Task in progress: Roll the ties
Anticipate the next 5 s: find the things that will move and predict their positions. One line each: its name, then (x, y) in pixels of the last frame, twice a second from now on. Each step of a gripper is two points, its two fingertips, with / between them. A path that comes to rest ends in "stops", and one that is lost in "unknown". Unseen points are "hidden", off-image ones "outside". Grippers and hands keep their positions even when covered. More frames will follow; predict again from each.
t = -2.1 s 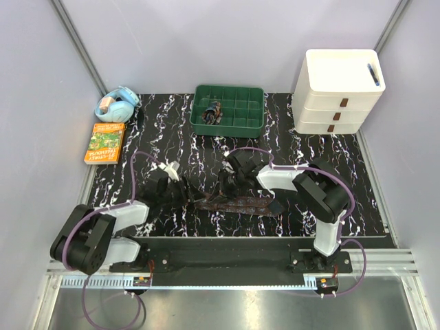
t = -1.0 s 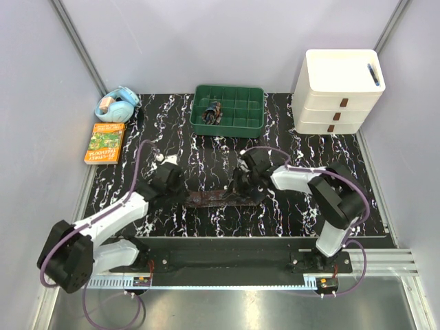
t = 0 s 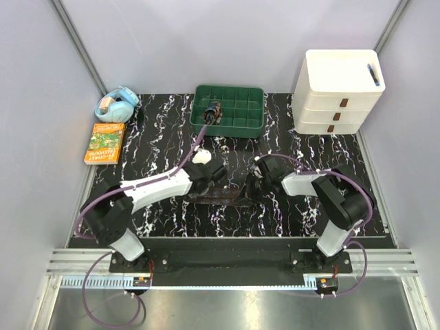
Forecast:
brown patterned tie: (223, 197) (224, 199) (230, 201) (232, 202) (231, 201) (230, 200) (229, 198) (230, 197) (231, 197) stops
robot's left gripper: (185, 187)/(188, 188) (192, 185)/(195, 186) (199, 186)/(202, 188) (206, 187)/(209, 189) (209, 190)/(216, 194) (211, 192)/(225, 198) (216, 184)/(234, 190) (199, 187)/(205, 188) (195, 208)/(195, 208) (203, 209)/(203, 209) (209, 202)/(209, 202)
robot's right gripper: (236, 202)/(236, 202) (241, 212)/(241, 212) (253, 203)/(254, 203) (258, 205)/(258, 206) (258, 204)/(259, 204) (258, 201)/(259, 201) (260, 200)/(261, 201) (250, 188)/(252, 189) (222, 171)/(225, 172) (208, 181)/(211, 182) (206, 187)/(209, 187)

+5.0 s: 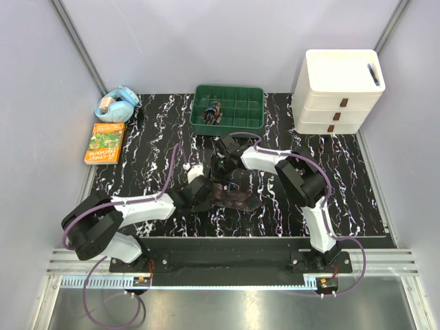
robot's left gripper: (209, 202)/(209, 202) (208, 203)/(208, 203) (198, 213)/(208, 212) (181, 197)/(194, 193) (191, 194)/(203, 191) (195, 195)/(205, 192) (202, 194)/(208, 193) (203, 189)/(206, 189) (205, 184)/(209, 185) (210, 185)/(213, 186) (210, 185)/(213, 187)
robot's right gripper: (206, 187)/(209, 187) (206, 188)/(208, 188) (215, 177)/(218, 177) (219, 180)/(221, 181) (211, 194)/(213, 194) (215, 201)/(217, 202) (214, 201)/(215, 201) (219, 193)/(221, 193) (235, 200)/(236, 201) (246, 198)/(248, 199) (243, 203)/(244, 203)

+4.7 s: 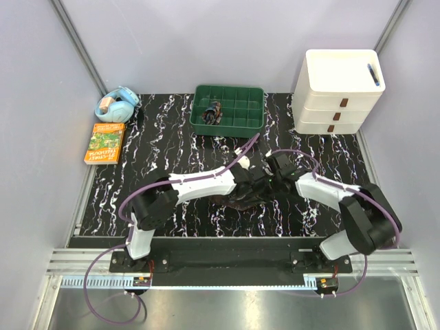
robot's left gripper: (211, 186)/(214, 187) (211, 184)/(214, 186) (213, 180)/(215, 182) (213, 184)/(215, 186) (211, 185)/(213, 187) (222, 180)/(226, 183) (225, 181)/(234, 186) (227, 185)/(236, 190) (225, 182)/(242, 192) (199, 172)/(222, 177) (200, 180)/(220, 183)
robot's right gripper: (246, 200)/(248, 201) (238, 203)/(239, 204) (238, 212)/(239, 212) (251, 207)/(252, 208) (272, 197)/(275, 199) (281, 199)/(283, 201) (285, 198)/(288, 200) (287, 197)/(290, 199) (289, 198)/(291, 200) (285, 194)/(286, 196) (279, 195)/(280, 196)

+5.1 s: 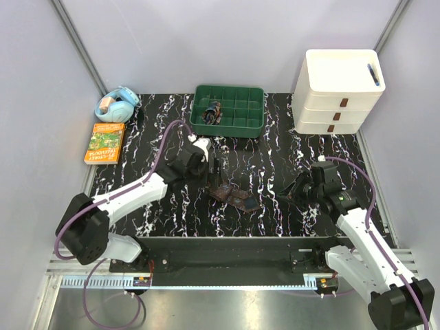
brown patterned tie: (234, 197) (234, 197) (235, 196) (234, 194) (225, 188) (226, 185) (228, 184) (228, 185) (226, 188) (222, 193) (219, 196)
robot's left gripper: (202, 179)/(221, 181) (203, 181)/(218, 182) (205, 189)/(220, 191) (215, 188)/(218, 188) (204, 180)/(208, 181) (206, 177)/(209, 178) (204, 178)/(206, 180) (203, 179)/(206, 180) (201, 178)/(204, 180) (200, 179)/(203, 180) (195, 180)/(198, 181)
robot's right gripper: (279, 195)/(280, 196) (278, 195)/(280, 197) (278, 195)/(279, 196) (277, 195)/(279, 197) (276, 195)/(278, 196) (276, 194)/(278, 196) (262, 189)/(264, 190) (239, 180)/(240, 182) (227, 184)/(228, 186) (216, 199)/(216, 199) (223, 207)/(223, 208)

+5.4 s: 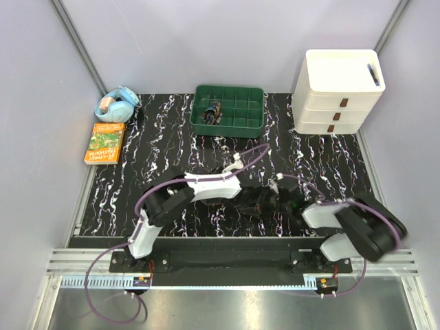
brown patterned tie: (220, 195) (220, 194) (220, 193) (217, 192) (215, 193) (214, 194) (212, 194) (212, 194) (211, 195) stops
robot's left gripper: (198, 180)/(200, 182) (203, 185)/(205, 187) (208, 191)/(214, 196) (212, 197)/(219, 203) (215, 198)/(223, 206) (215, 190)/(226, 197) (187, 189)/(190, 189) (187, 187)/(188, 187) (197, 188)/(197, 188) (197, 191)/(197, 191) (198, 196)/(198, 196)
robot's right gripper: (240, 207)/(241, 209) (266, 201)/(268, 203) (282, 183)/(285, 186) (284, 187)/(287, 189) (284, 185)/(287, 187) (275, 176)/(281, 180) (230, 164)/(245, 171) (218, 187)/(231, 185) (214, 188)/(224, 184) (207, 189)/(218, 185) (203, 190)/(214, 186)

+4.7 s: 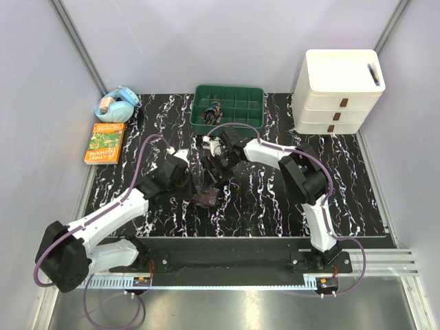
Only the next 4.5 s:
brown patterned tie: (206, 197) (209, 194) (210, 195) (209, 197) (209, 198) (212, 183) (228, 125) (252, 96) (260, 96) (257, 98)
robot's left gripper: (196, 192)/(196, 192) (200, 194)/(200, 194) (200, 196)/(200, 196) (202, 195)/(202, 195) (190, 193)/(202, 192) (172, 190)/(187, 189) (156, 186)/(174, 185) stops
robot's right gripper: (204, 190)/(216, 185) (203, 190)/(213, 186) (205, 194)/(210, 193) (208, 196)/(208, 196) (207, 198)/(207, 198) (213, 183)/(213, 183) (230, 124)/(230, 124) (258, 99)/(258, 99) (264, 96)/(264, 96) (261, 95)/(261, 95)

